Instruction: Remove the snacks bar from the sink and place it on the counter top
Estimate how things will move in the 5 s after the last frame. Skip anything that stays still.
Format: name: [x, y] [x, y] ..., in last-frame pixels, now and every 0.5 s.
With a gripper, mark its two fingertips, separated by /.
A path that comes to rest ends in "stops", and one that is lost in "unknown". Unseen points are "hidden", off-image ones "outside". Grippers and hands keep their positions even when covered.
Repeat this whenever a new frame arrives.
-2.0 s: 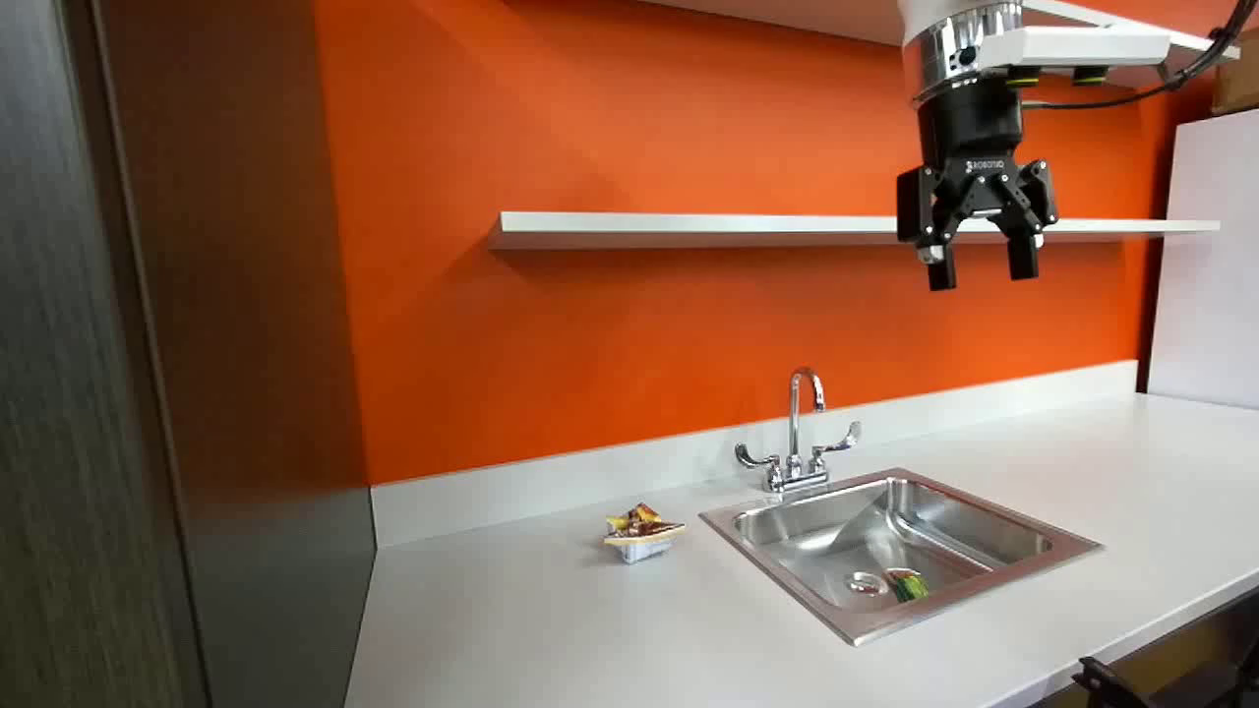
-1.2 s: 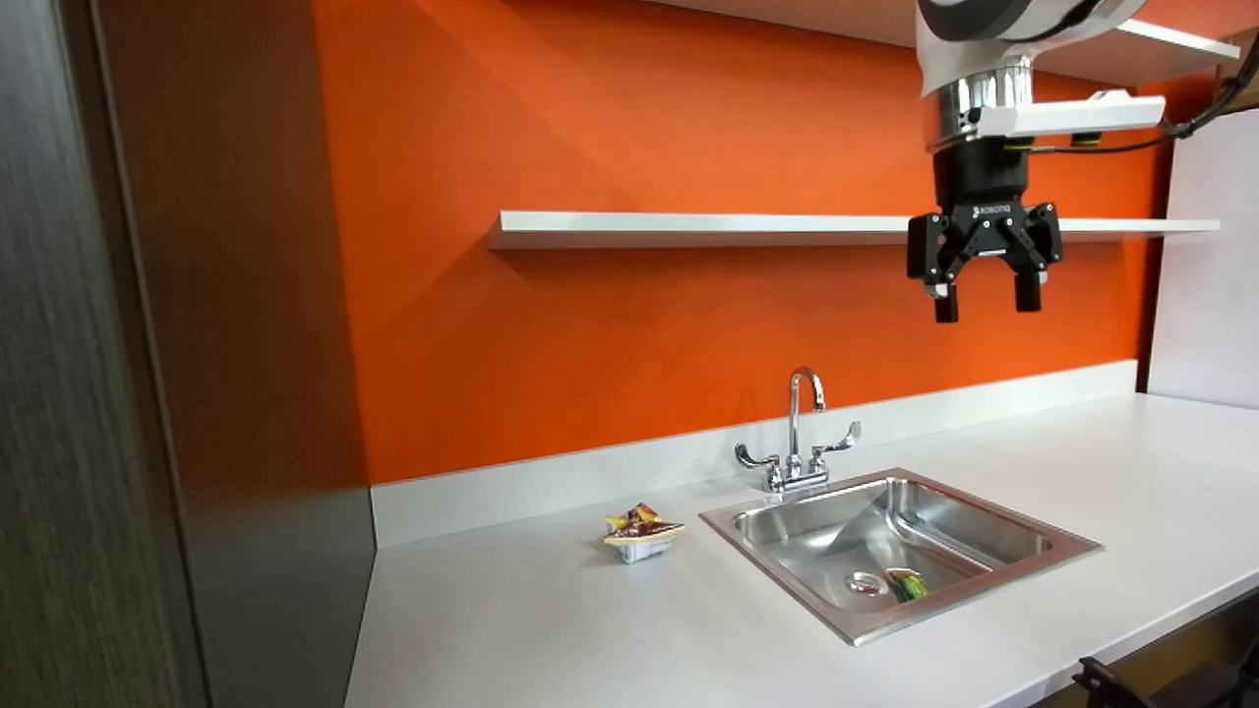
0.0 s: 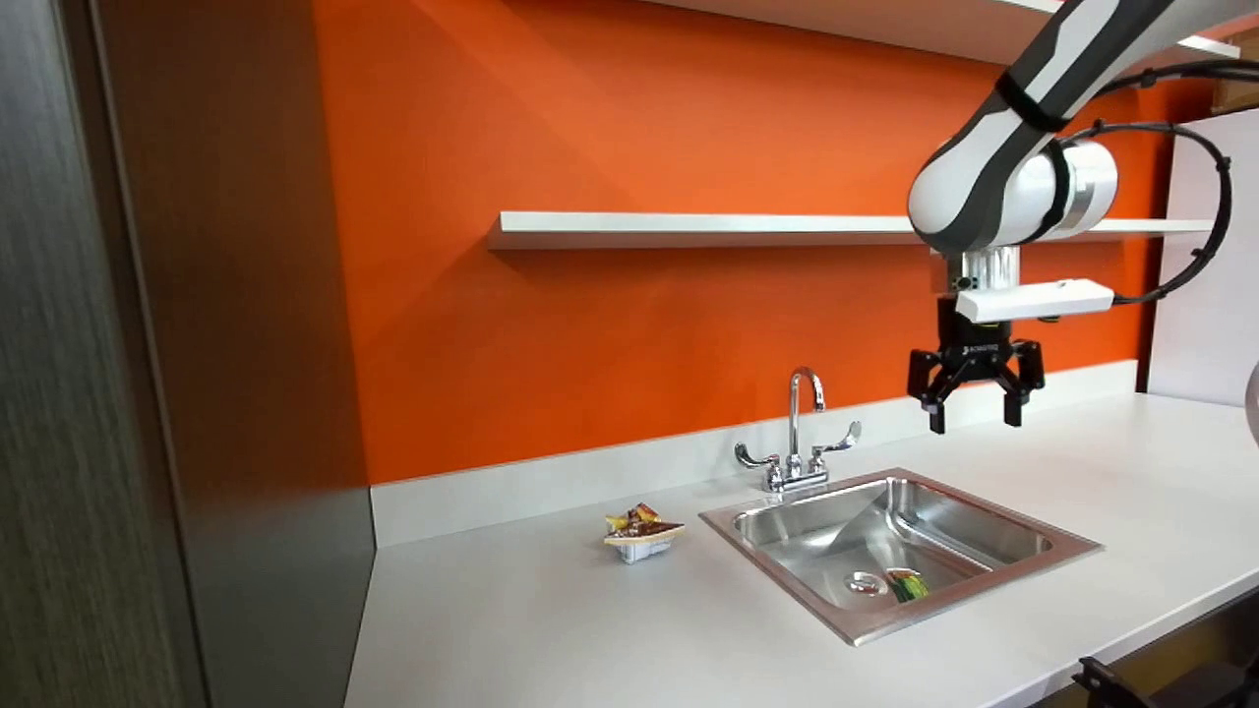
gripper: [1008, 424]/[942, 432] [998, 457]/[935, 465] [984, 471]/[925, 479] [968, 497]/[911, 506] [957, 522]/[902, 531] [956, 534]/[901, 544] [956, 534]/[901, 543] [961, 545]/[905, 555] [970, 563]/[913, 573] [969, 572]/[913, 581] [963, 579]/[908, 589]

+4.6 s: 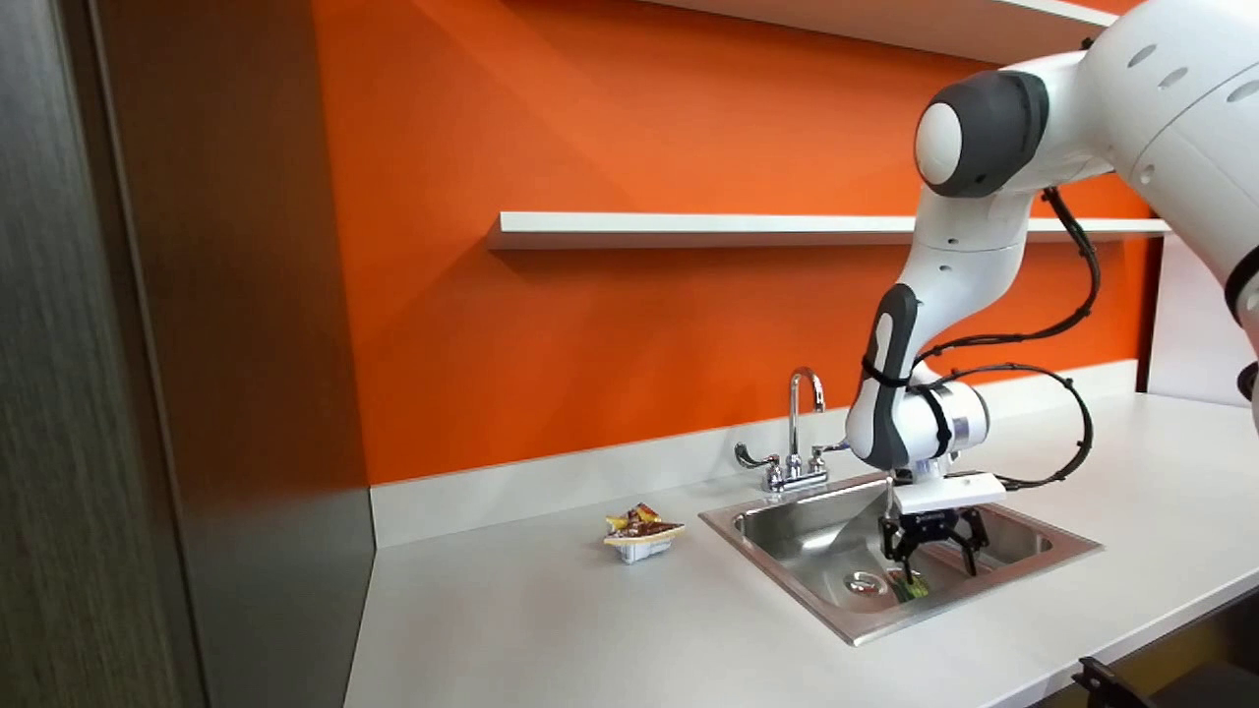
green snack bar: [911, 590] [911, 590] [911, 590] [911, 590] [912, 590] [914, 590] [918, 588] [909, 571] [900, 556] [894, 550] [878, 541]
gripper: [968, 574]/[912, 583] [961, 580]/[906, 590] [958, 584]/[904, 593] [956, 584]/[901, 594] [954, 585]/[900, 594] [943, 593]/[907, 599] [934, 594]/[909, 598] [918, 571]/[894, 575] [910, 556]/[885, 560] [902, 547]/[878, 552] [888, 537]/[866, 546]

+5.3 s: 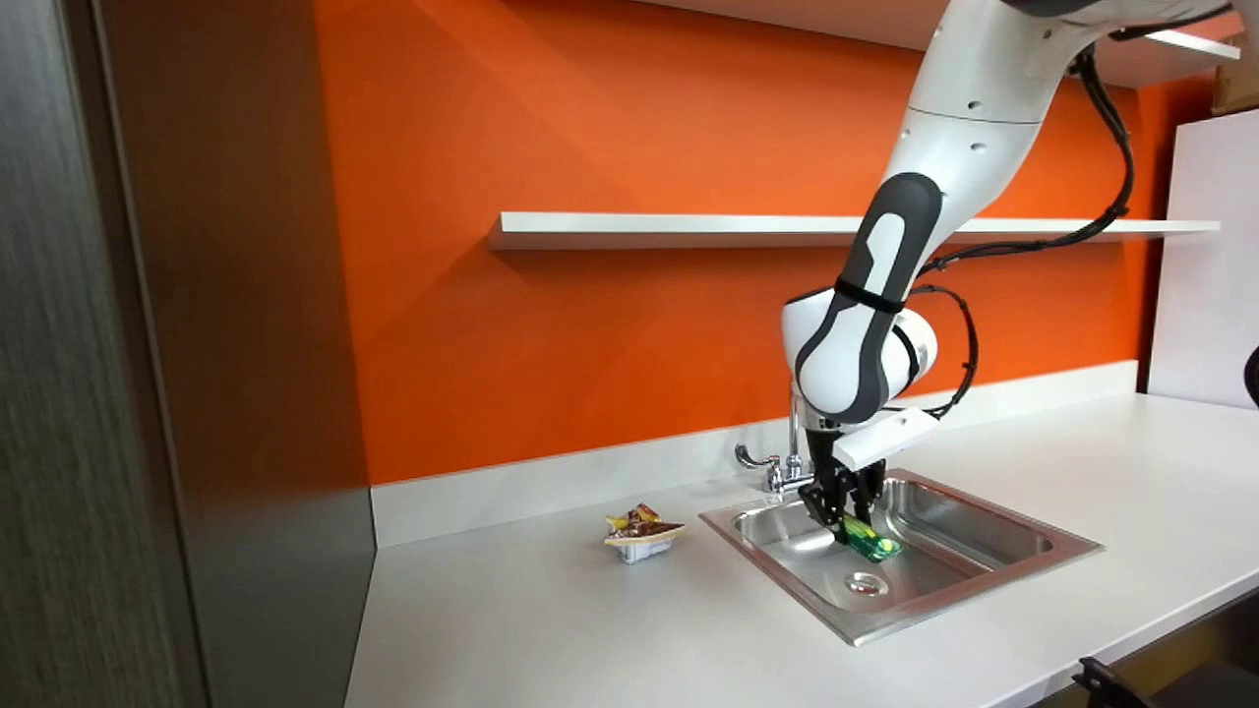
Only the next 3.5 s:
green snack bar: [860, 535] [813, 543] [778, 560] [763, 580] [761, 593] stops
gripper: [862, 528]/[843, 540] [815, 533]/[798, 548] [775, 548]/[760, 566] [766, 569]/[752, 587] [766, 572]/[749, 597] [772, 555]/[743, 596] [778, 539]/[747, 576] [798, 524]/[757, 552]

